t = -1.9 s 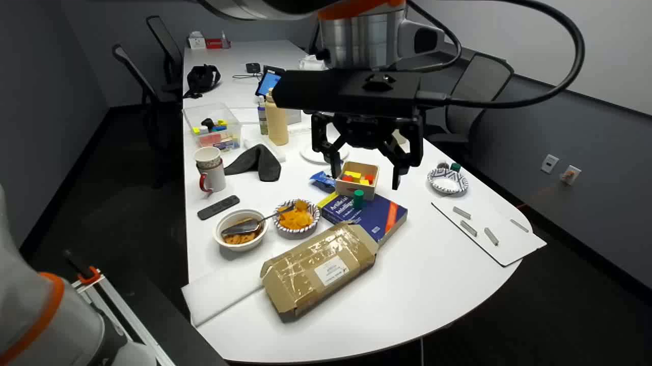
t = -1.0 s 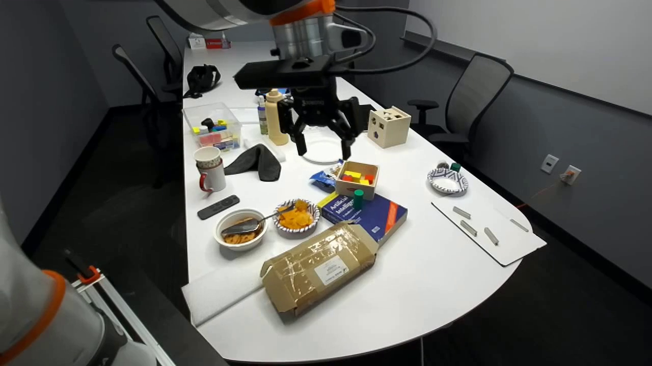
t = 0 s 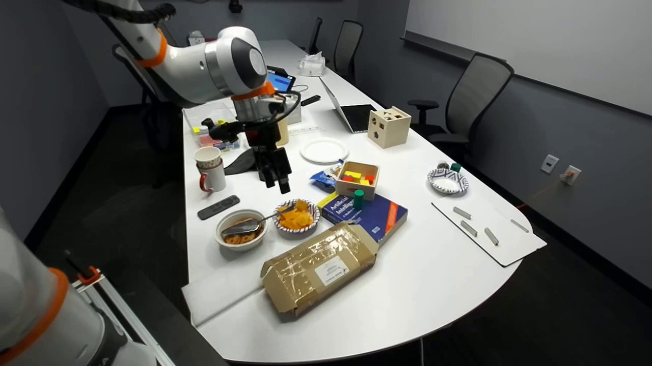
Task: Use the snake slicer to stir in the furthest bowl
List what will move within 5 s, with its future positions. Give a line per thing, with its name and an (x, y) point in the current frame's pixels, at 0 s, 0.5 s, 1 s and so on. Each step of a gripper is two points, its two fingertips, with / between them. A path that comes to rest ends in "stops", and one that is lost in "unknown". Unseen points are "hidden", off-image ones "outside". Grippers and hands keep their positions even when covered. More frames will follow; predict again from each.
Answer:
metal cake slicer: (253, 223) (253, 223) (253, 223) (253, 223) (253, 223) (253, 223) (254, 224) (256, 223) (280, 201) (301, 181) (298, 191)
gripper: (287, 192)/(273, 187) (286, 205)/(276, 198) (291, 202)/(282, 196) (292, 210)/(283, 205) (291, 216)/(283, 212) (293, 219)/(286, 216) (291, 219)/(289, 219) (291, 213)/(290, 213) (308, 171)/(308, 171) (328, 158)/(327, 158) (319, 171)/(319, 171)

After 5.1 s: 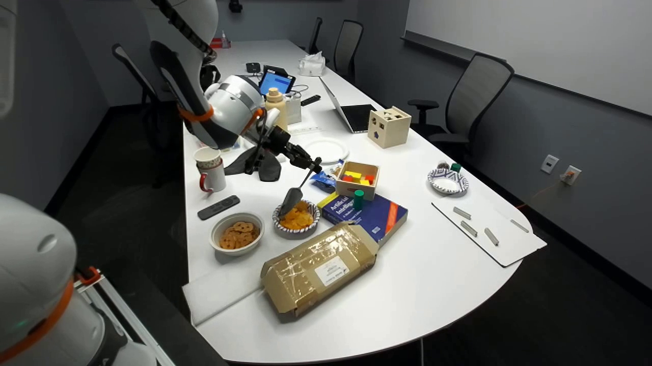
patterned bowl of orange chips: (296, 219) (294, 221) (292, 223) (286, 226) (286, 225) (287, 225) (285, 226) (282, 225) stops
gripper: (320, 170)/(320, 170) (328, 174)/(328, 174) (334, 179)/(334, 178) (321, 187)/(321, 186) (323, 177)/(323, 176) (332, 167)/(332, 167) (323, 175)/(323, 175) (315, 171)/(315, 170) (318, 166)/(318, 166) (320, 172)/(320, 172) (307, 173)/(307, 173)

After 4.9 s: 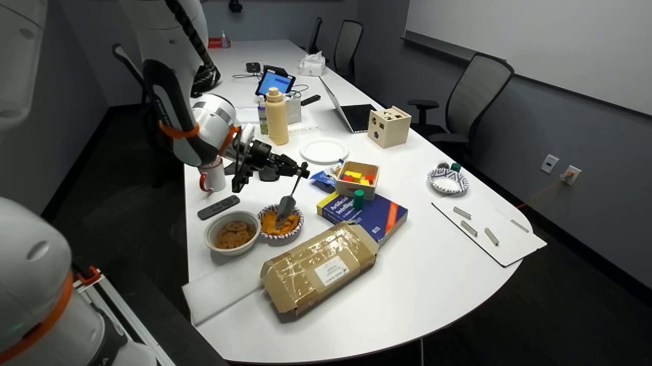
metal cake slicer: (289, 200) (286, 197) (294, 195) (295, 198) (282, 192) (284, 181) (295, 187) (289, 194) (282, 195) (279, 182) (286, 182)
gripper: (309, 174)/(309, 174) (305, 171)/(305, 171) (312, 169)/(312, 169) (315, 173)/(315, 172) (301, 169)/(301, 169) (302, 155)/(302, 154) (312, 163)/(312, 163) (312, 170)/(312, 170) (300, 174)/(300, 174) (300, 157)/(300, 157) (305, 157)/(305, 157)

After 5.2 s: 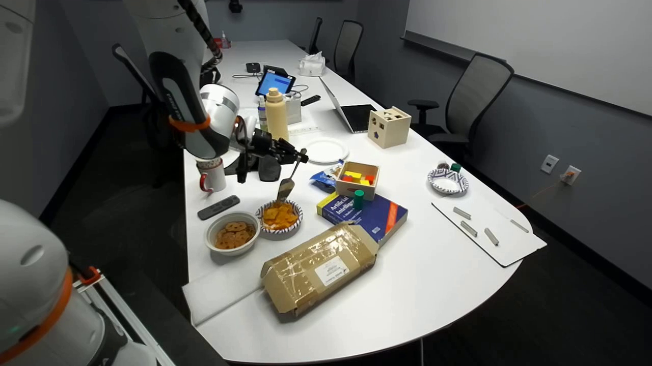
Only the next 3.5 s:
metal cake slicer: (288, 182) (292, 190) (288, 200) (283, 190) (277, 184) (262, 197) (252, 216) (249, 228)
gripper: (307, 159)/(307, 158) (310, 165)/(310, 165) (309, 178)/(308, 177) (305, 177)/(305, 177) (308, 165)/(308, 164) (292, 182)/(293, 182) (285, 201)/(285, 201) (280, 212)/(280, 212)

